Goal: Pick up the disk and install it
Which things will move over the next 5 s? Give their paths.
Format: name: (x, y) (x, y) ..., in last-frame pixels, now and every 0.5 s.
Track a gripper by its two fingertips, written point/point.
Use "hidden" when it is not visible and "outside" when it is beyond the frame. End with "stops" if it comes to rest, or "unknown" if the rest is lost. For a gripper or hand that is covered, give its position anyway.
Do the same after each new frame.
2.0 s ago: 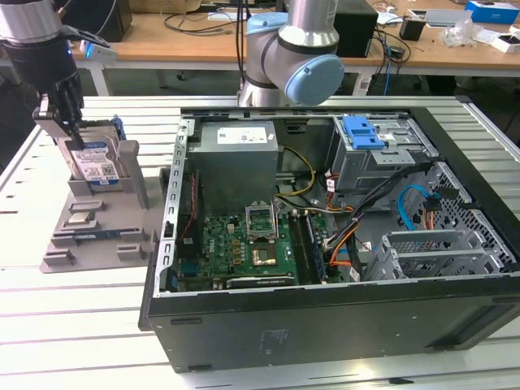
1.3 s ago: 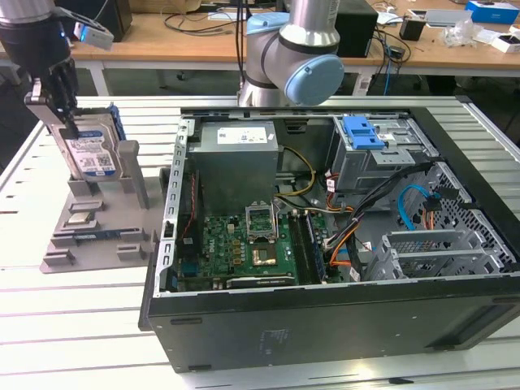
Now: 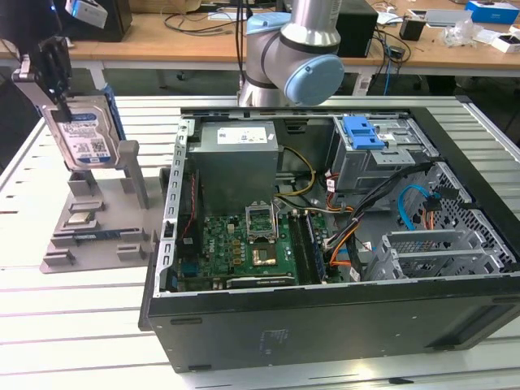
hard disk in blue caddy: (84, 132) (81, 125) (78, 119) (73, 102) (67, 85) (61, 68) (58, 61) (55, 53) (52, 45) (50, 41) (58, 40)
black two-finger gripper: (63, 122)/(67, 115) (59, 114)/(63, 107) (55, 106)/(60, 99) (48, 88)/(53, 82) (39, 69)/(45, 64) (31, 51)/(37, 46) (27, 42)/(32, 37) (22, 33)/(28, 28) (18, 23)/(24, 19) (15, 18)/(22, 14) (23, 18)/(30, 14)

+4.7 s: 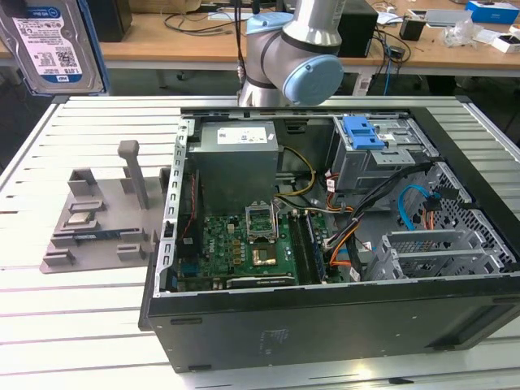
hard disk in blue caddy: (50, 41) (64, 40) (80, 40) (99, 40) (113, 41) (131, 41) (146, 41) (159, 41) (184, 42) (208, 42) (223, 43)
black two-finger gripper: (15, 18)/(22, 14) (29, 18)/(35, 14) (47, 18)/(52, 14) (68, 19)/(73, 15) (84, 19)/(89, 15) (103, 19)/(108, 15) (120, 19)/(124, 15) (135, 19)/(138, 15) (162, 20)/(165, 16) (189, 20)/(191, 16) (206, 22)/(207, 18)

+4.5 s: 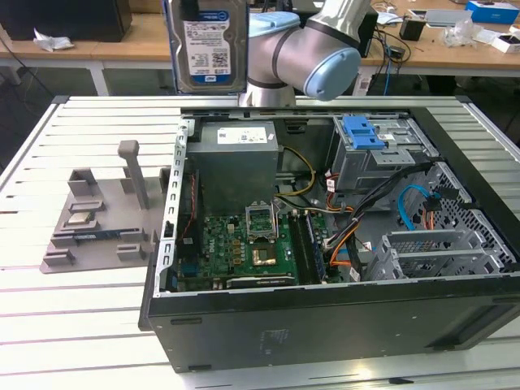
hard disk in blue caddy: (208, 42) (223, 43) (238, 45) (252, 46) (260, 51) (263, 59) (265, 64) (267, 70) (269, 77) (272, 86) (275, 96)
black two-finger gripper: (189, 20)/(191, 16) (206, 22)/(207, 18) (222, 23)/(223, 19) (239, 25)/(239, 21) (246, 30)/(246, 26) (248, 39)/(248, 33) (249, 44)/(249, 39) (251, 51)/(251, 45) (252, 58)/(252, 52) (254, 69)/(254, 62) (257, 80)/(257, 72)

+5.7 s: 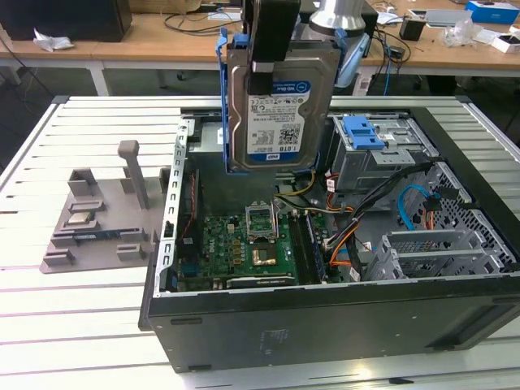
hard disk in blue caddy: (279, 109) (283, 123) (288, 136) (292, 149) (315, 160) (338, 171) (365, 174) (392, 175) (420, 176) (444, 179) (465, 183)
black two-finger gripper: (260, 94)/(260, 86) (263, 109)/(263, 101) (267, 124)/(266, 115) (270, 139)/(269, 128) (294, 151)/(292, 140) (318, 163)/(315, 151) (349, 167)/(346, 155) (382, 169)/(377, 157) (415, 171)/(409, 159) (444, 174)/(437, 162) (472, 179)/(464, 167)

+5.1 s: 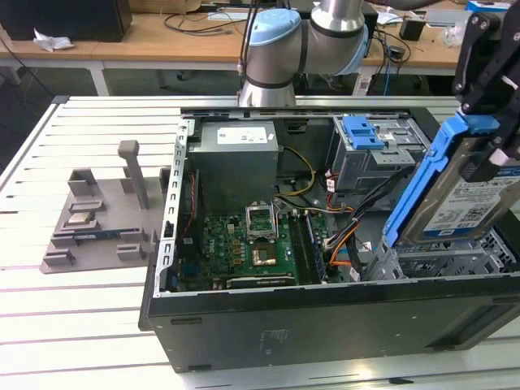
hard disk in blue caddy: (470, 184) (481, 186) (488, 188) (486, 190) (481, 192) (474, 192) (466, 197) (459, 205) (453, 213) (448, 220) (444, 225)
black two-finger gripper: (477, 180)/(469, 168) (488, 183)/(479, 171) (495, 185)/(486, 173) (492, 189)/(484, 176) (487, 191)/(479, 178) (481, 190)/(473, 177) (472, 194)/(464, 182) (465, 204)/(457, 192) (458, 213)/(451, 201) (452, 221)/(444, 209) (448, 226)/(441, 214)

